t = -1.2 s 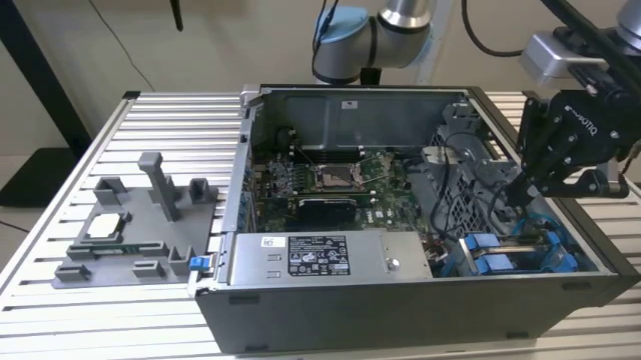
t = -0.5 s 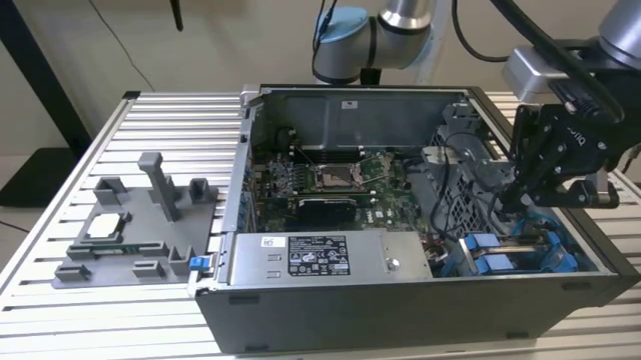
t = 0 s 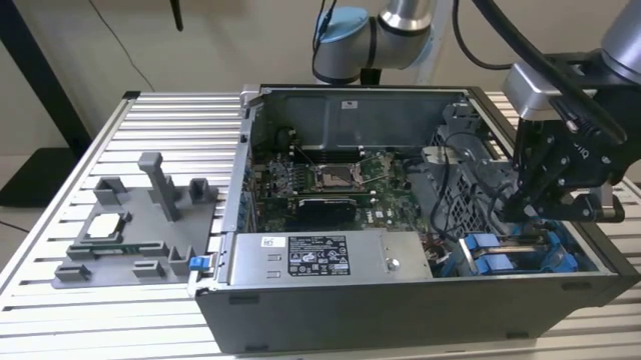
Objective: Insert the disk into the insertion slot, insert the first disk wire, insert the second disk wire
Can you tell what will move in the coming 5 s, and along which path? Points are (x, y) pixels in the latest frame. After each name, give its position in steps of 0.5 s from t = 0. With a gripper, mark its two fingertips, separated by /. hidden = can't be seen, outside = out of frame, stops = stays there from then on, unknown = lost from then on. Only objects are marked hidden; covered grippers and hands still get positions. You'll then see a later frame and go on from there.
gripper: (515, 214)/(515, 214) (516, 221)/(516, 221) (517, 224)/(517, 224) (522, 224)/(522, 224) (524, 225)/(524, 225) (524, 225)/(524, 225) (523, 225)/(523, 225) (522, 227)/(522, 227) stops

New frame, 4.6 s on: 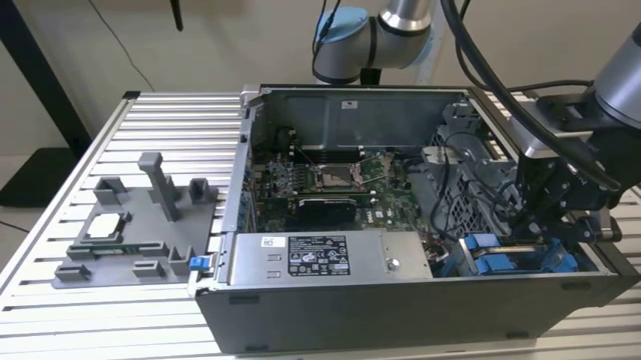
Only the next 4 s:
gripper: (520, 228)/(520, 228) (519, 230)/(519, 230) (517, 232)/(517, 232) (506, 199)/(540, 261) (514, 187)/(551, 249) (522, 173)/(563, 237) (531, 160)/(575, 224) stops

